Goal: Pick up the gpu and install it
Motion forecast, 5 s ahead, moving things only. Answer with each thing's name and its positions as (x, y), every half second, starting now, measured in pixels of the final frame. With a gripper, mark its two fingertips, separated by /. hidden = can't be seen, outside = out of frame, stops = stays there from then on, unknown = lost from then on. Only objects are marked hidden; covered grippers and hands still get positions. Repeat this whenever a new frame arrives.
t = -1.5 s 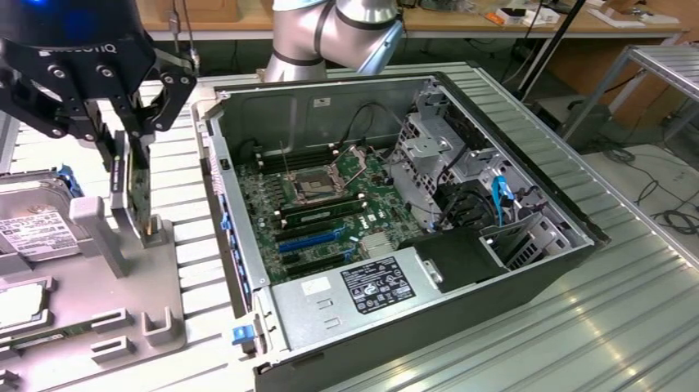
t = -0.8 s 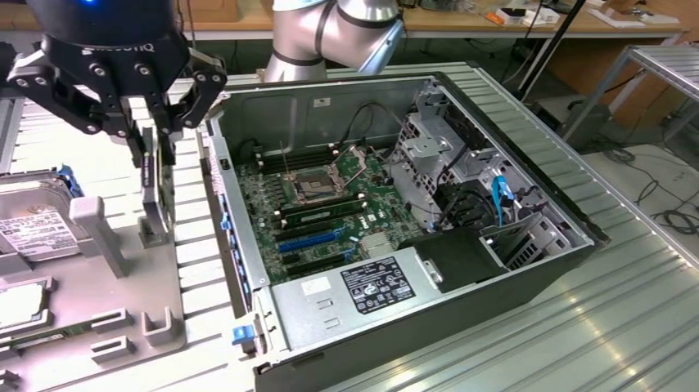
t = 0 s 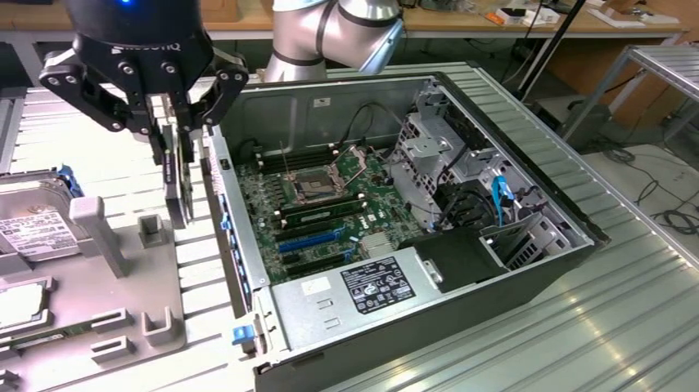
graphics card: (175, 163) (191, 161) (208, 159) (224, 156) (241, 154) (260, 151) (279, 148) (295, 146) (312, 144) (325, 143) (343, 140)
gripper: (187, 154)/(166, 156) (201, 152)/(181, 153) (217, 150)/(197, 151) (229, 148)/(209, 150) (243, 146)/(224, 148) (258, 144)/(240, 145) (278, 141)/(260, 143) (294, 139)/(277, 140) (315, 136)/(299, 137) (328, 134)/(312, 136) (345, 132)/(329, 133)

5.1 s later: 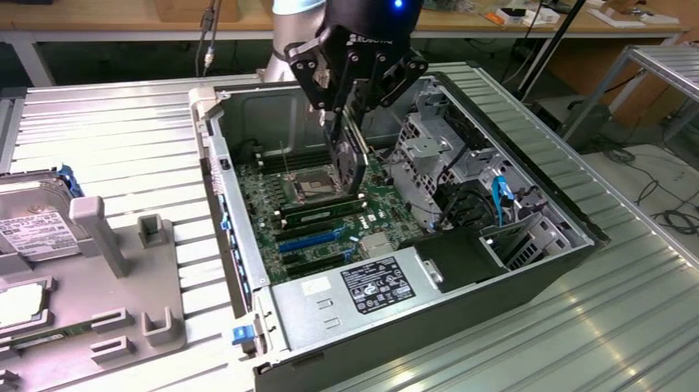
graphics card: (346, 139) (359, 137) (368, 135) (372, 133) stops
gripper: (349, 132)/(333, 133) (359, 130)/(344, 131) (370, 129)/(356, 130) (379, 128)/(364, 128) stops

